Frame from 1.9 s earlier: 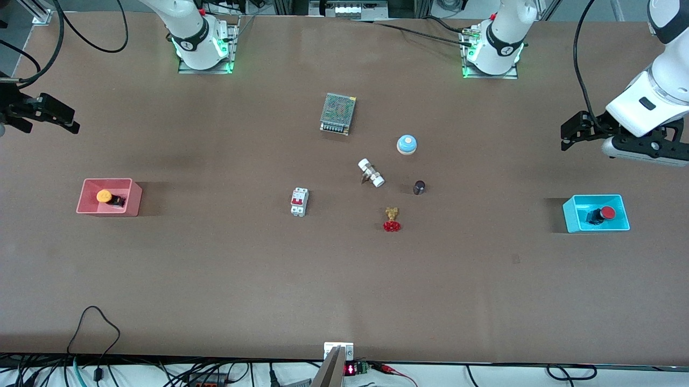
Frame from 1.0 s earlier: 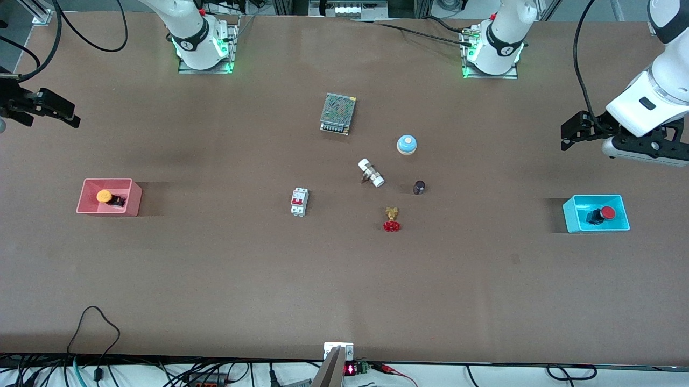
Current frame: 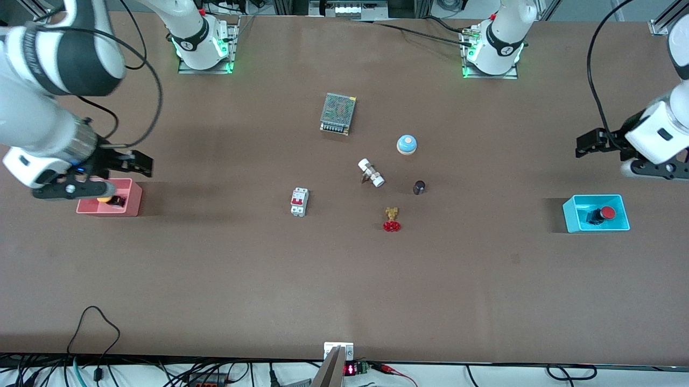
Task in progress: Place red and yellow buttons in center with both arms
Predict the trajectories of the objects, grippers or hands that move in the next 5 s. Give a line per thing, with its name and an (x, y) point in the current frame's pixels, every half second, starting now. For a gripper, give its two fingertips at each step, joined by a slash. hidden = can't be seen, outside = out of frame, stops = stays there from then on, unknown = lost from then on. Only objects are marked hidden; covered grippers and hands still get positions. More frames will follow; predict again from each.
red push button: (602, 215) (602, 215) (602, 215) (602, 215) (602, 215) (602, 215) (602, 215) (602, 215) (622, 211) (607, 203) hidden
robot's left gripper: (579, 155)/(620, 158) (615, 179)/(659, 179) (626, 202)/(669, 200) (610, 224)/(647, 224) (595, 218)/(628, 219) (592, 215)/(617, 216) (590, 213)/(610, 214) (593, 215)/(605, 215) (613, 211)/(626, 212) (571, 200)/(585, 202) (503, 205)/(516, 206)
robot's right gripper: (111, 176)/(150, 174) (152, 190)/(188, 191) (103, 195)/(138, 201) (86, 192)/(119, 198) (80, 190)/(110, 193) (90, 194)/(120, 197) (89, 194)/(118, 194) (87, 196)/(117, 196) (91, 197)/(120, 197) (101, 199)/(115, 198) (102, 199)/(114, 199)

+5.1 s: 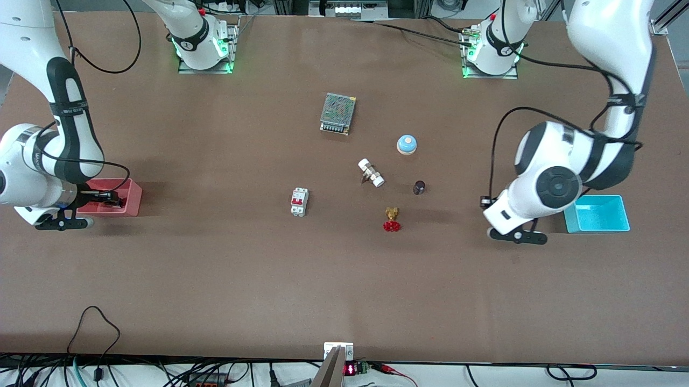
yellow push button: (110, 198) (100, 194) (175, 202) (214, 209) (233, 213) (238, 215) stops
robot's left gripper: (492, 207)/(505, 208) (451, 213)/(462, 212) (438, 212)/(452, 210) (434, 212)/(463, 207) (449, 206)/(480, 202) (502, 190)/(540, 192) (539, 161)/(584, 162) (553, 164)/(595, 168) (576, 146)/(620, 151) (569, 145)/(613, 149) (568, 144)/(611, 149)
robot's right gripper: (101, 199)/(113, 199) (89, 194)/(103, 193) (168, 201)/(180, 204) (210, 207)/(221, 211) (230, 212)/(240, 217) (226, 211)/(245, 221) (206, 212)/(233, 226) (133, 192)/(166, 200) (55, 179)/(91, 185) (24, 160)/(66, 164) (18, 155)/(60, 160)

